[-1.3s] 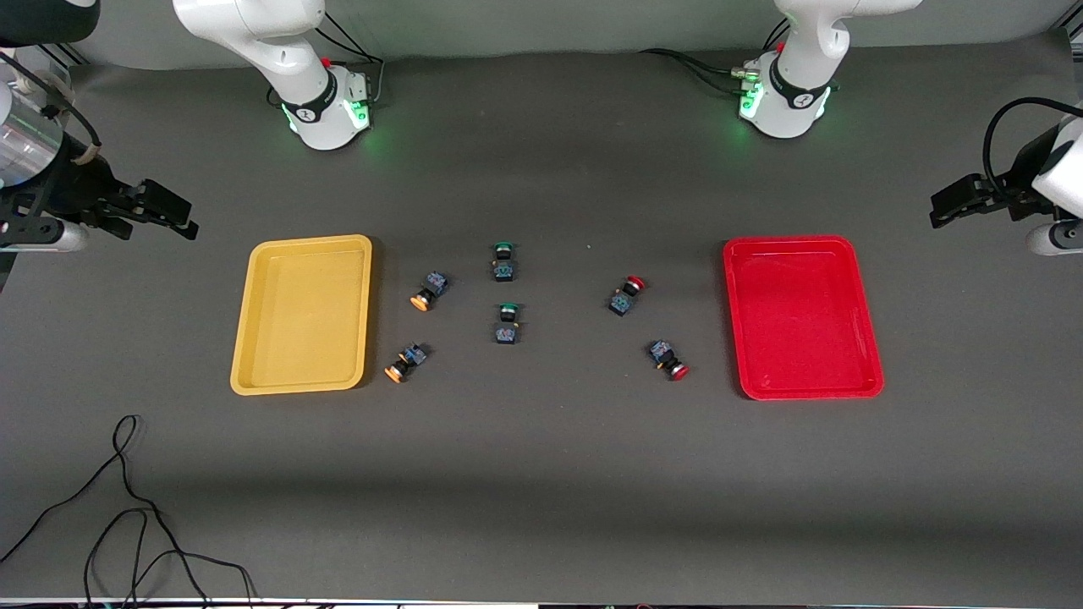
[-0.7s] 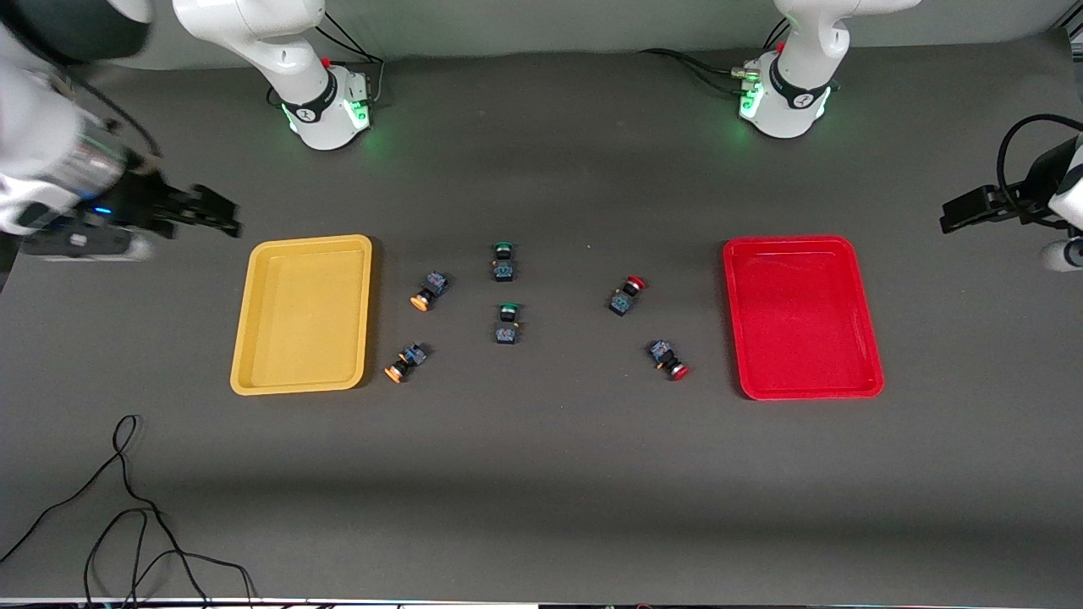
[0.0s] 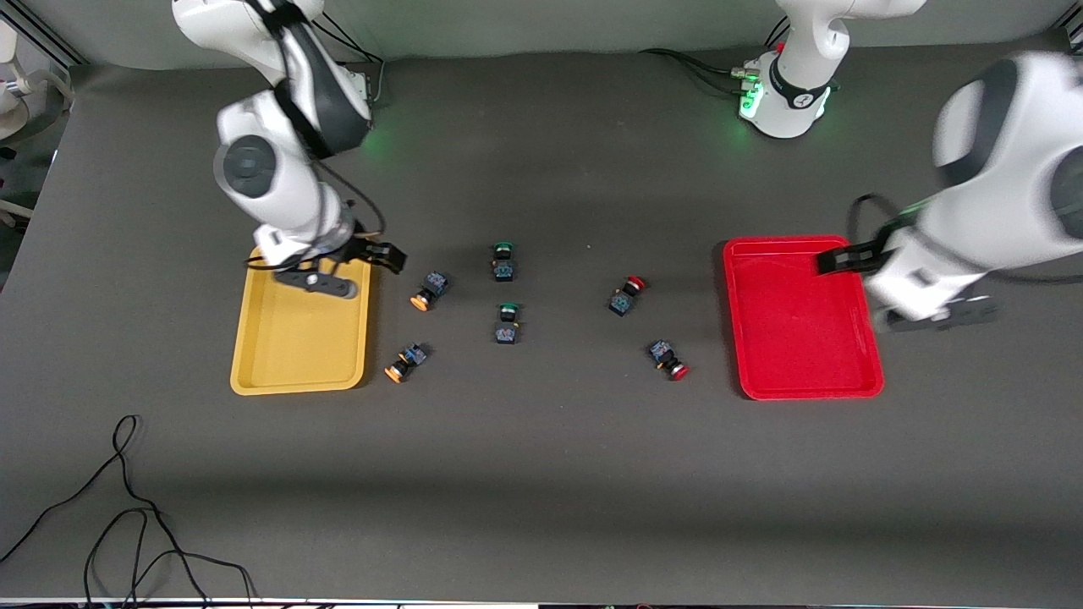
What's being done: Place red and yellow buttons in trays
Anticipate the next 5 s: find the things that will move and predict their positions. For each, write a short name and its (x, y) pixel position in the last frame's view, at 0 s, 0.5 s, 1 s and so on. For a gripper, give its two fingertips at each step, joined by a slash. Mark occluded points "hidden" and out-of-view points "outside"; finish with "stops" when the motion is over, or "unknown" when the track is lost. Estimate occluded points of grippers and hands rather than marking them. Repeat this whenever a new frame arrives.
yellow push button: (430, 291) (430, 291) (430, 291) (412, 288) (363, 280) (313, 275) (295, 284) (311, 294) (311, 294) hidden hidden
yellow push button: (406, 362) (406, 362) (406, 362) (406, 362) (406, 362) (406, 362) (406, 362) (406, 362) (406, 362) (402, 361) (375, 354)
red push button: (626, 294) (626, 294) (626, 294) hidden hidden hidden (763, 272) (794, 285) (782, 296) (782, 296) hidden
robot's left gripper: (823, 269)/(886, 261) (699, 294)/(752, 287) (626, 288)/(670, 283) (611, 291)/(651, 288) (609, 291)/(638, 289) (650, 285)/(675, 280) (780, 272)/(808, 266) (783, 279)/(807, 273) (769, 288)/(800, 281) (767, 280)/(820, 265) (674, 345)/(720, 321)
robot's right gripper: (352, 259)/(398, 269) (409, 268)/(446, 284) (425, 273)/(458, 290) (434, 284)/(449, 292) (391, 280)/(407, 289) (312, 263)/(329, 272) (297, 270)/(313, 278) (296, 286)/(326, 300) (338, 316)/(374, 336) (382, 345)/(413, 369) (398, 354)/(417, 369)

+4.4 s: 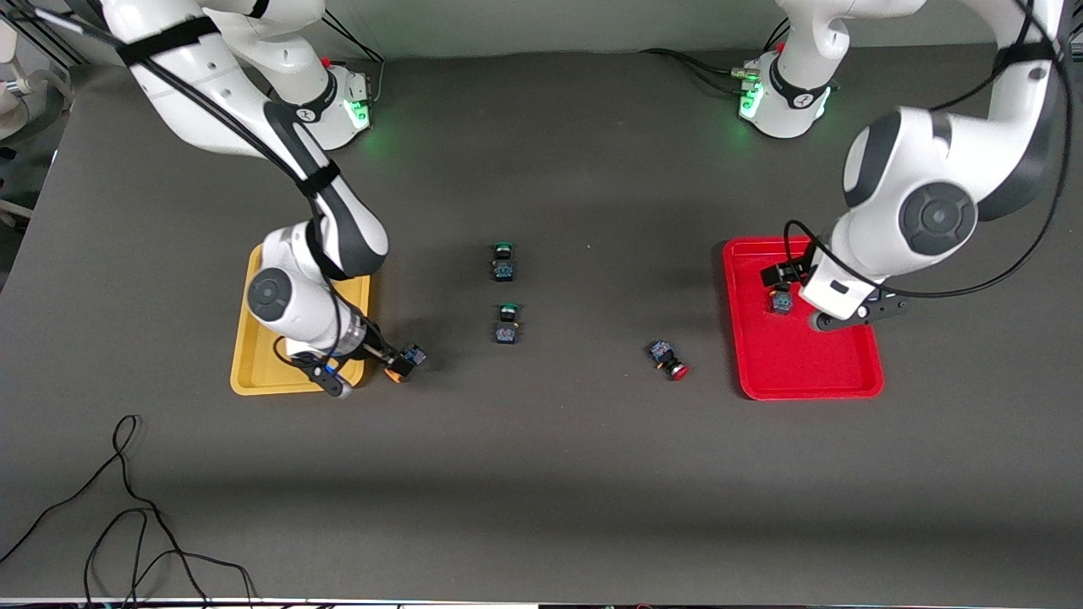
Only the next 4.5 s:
yellow push button: (406, 362) (378, 355) (351, 348) (323, 340) (330, 341) stops
red push button: (668, 359) hidden hidden hidden hidden (783, 332) (837, 327) (832, 329) (821, 332) (821, 332)
robot's left gripper: (773, 279)/(825, 266) (681, 334)/(728, 311) (662, 368)/(702, 344) (652, 365)/(684, 344) (664, 359)/(681, 348) (760, 326)/(783, 317) (830, 326)/(851, 320) (821, 325)/(840, 319) (827, 333)/(875, 321) (868, 290)/(932, 280)
robot's right gripper: (377, 344)/(409, 368) (396, 352)/(418, 369) (391, 355)/(402, 364) (318, 340)/(331, 347) (310, 333)/(332, 345) (267, 305)/(307, 323) (189, 222)/(244, 226) (132, 202)/(193, 198) (139, 215)/(199, 211) (136, 215)/(197, 211)

